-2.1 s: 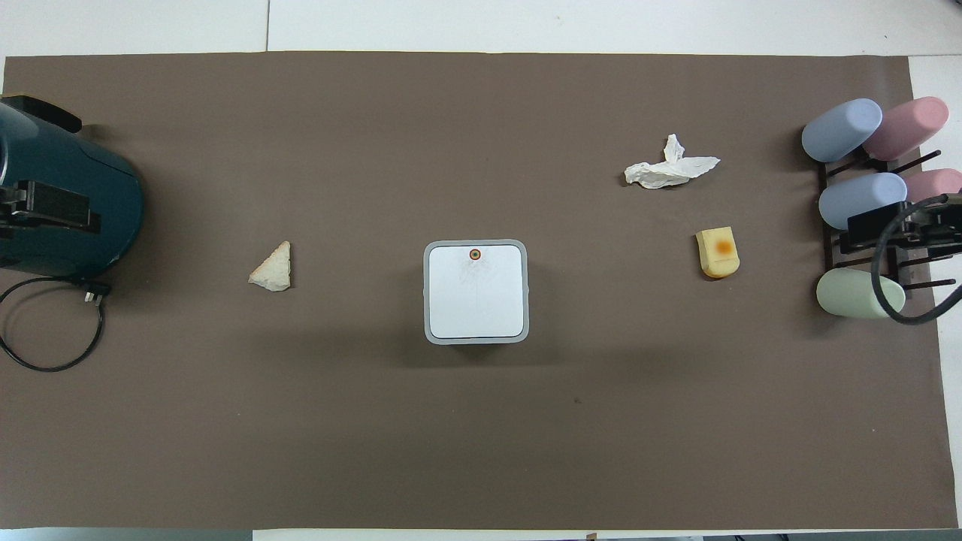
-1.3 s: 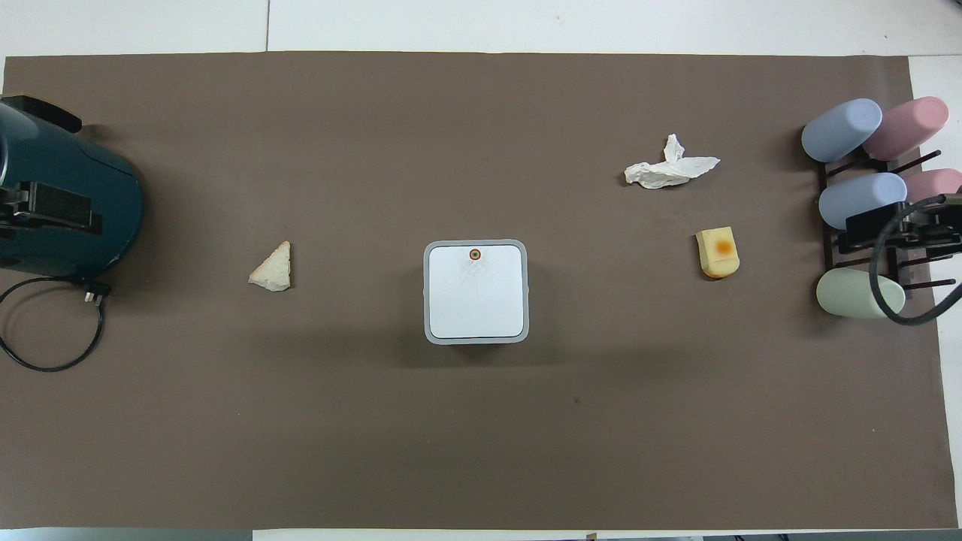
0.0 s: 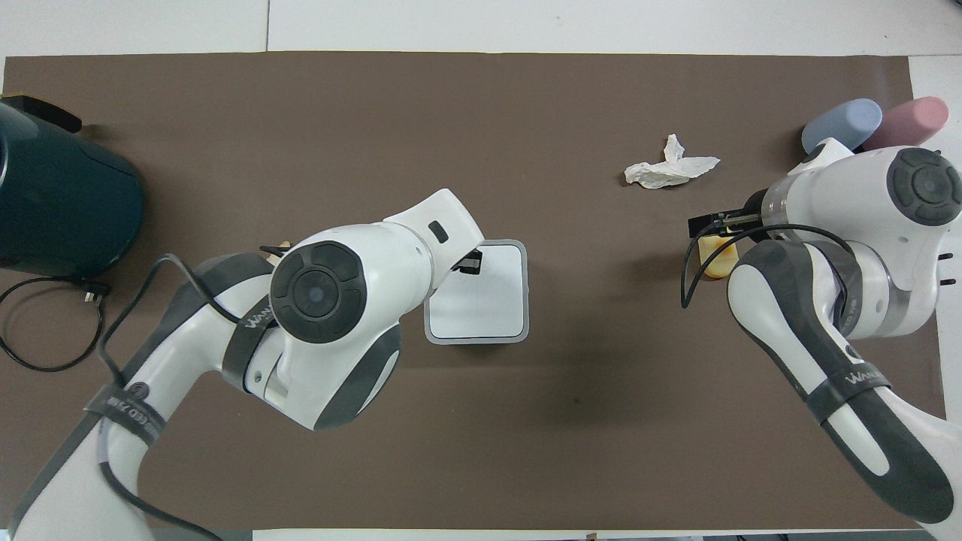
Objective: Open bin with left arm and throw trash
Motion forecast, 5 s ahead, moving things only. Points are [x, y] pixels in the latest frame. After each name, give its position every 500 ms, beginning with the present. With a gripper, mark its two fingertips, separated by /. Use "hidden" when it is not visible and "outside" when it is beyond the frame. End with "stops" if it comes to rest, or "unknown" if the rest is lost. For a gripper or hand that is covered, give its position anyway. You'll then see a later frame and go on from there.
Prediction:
white bin lid: [475, 292] [475, 292] [475, 295] [475, 309] [475, 328] stops
yellow bread chunk: [717, 251] [717, 251] [718, 251] [708, 243] [636, 235] [498, 270] [487, 281] [492, 285] stops
beige bread wedge: [272, 267] [272, 267] [272, 267] hidden [272, 267] [272, 267] [272, 267] [272, 268] [274, 258] [282, 241] [429, 262]
robot's left gripper: [446, 242]/[446, 242] [467, 242]/[466, 241] [457, 258]/[456, 258] [342, 262]/[327, 262] [257, 241]/[187, 237] [269, 231]/[208, 221] [305, 251]/[255, 239] [288, 262]/[267, 257] [272, 256]/[261, 253] [293, 230]/[283, 228] [437, 247]/[427, 248]
robot's right gripper: [751, 224]/[695, 229] [751, 250]/[700, 260] [735, 255]/[703, 262] [730, 248]/[723, 249] [630, 229]/[624, 229] [493, 276]/[487, 275] [502, 303]/[473, 295] [502, 297]/[457, 283] [508, 290]/[461, 277] [630, 207]/[579, 210] [674, 150]/[627, 178]

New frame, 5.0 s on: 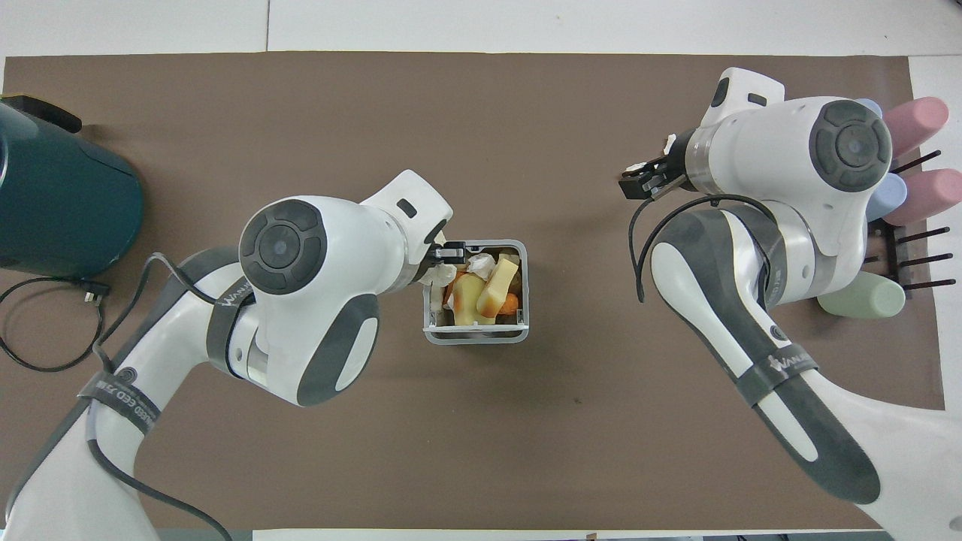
beige bread wedge: [436, 263] [471, 278] [468, 280] [466, 280] [466, 280] [466, 280] [466, 280] [466, 280] hidden hidden [473, 281]
crumpled white tissue: [672, 167] [672, 167] [672, 168] [667, 171] [633, 175] [540, 202] [454, 237] [440, 258] [448, 272] stops
robot's left gripper: [441, 249]/[431, 249] [479, 264]/[463, 265] [492, 271]/[432, 273] [382, 249]/[318, 255] [216, 224]/[148, 224] [102, 215]/[26, 213] [90, 223]/[10, 220] [107, 238]/[31, 235] stops
robot's right gripper: [676, 148]/[629, 177] [679, 138]/[645, 182] [688, 153]/[662, 196] [668, 176]/[663, 184] [664, 175]/[664, 175] [530, 208]/[529, 208] [446, 238]/[445, 238] [456, 282]/[455, 282] [470, 297]/[469, 296] [489, 300]/[453, 287] [522, 264]/[477, 251]

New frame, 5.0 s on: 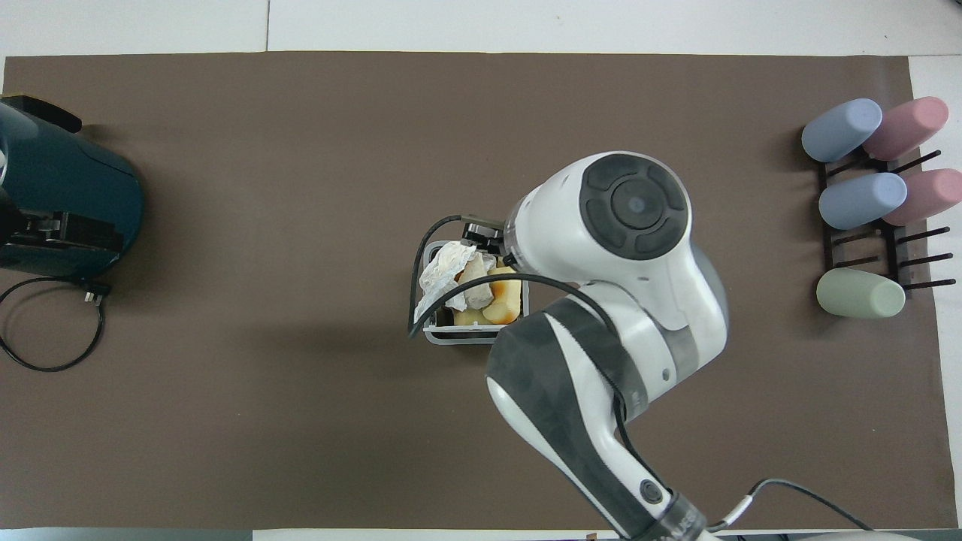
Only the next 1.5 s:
robot's right gripper: [528, 260]/[482, 246] [729, 178]/[658, 183] [879, 202]/[797, 205] [925, 231]/[839, 231]

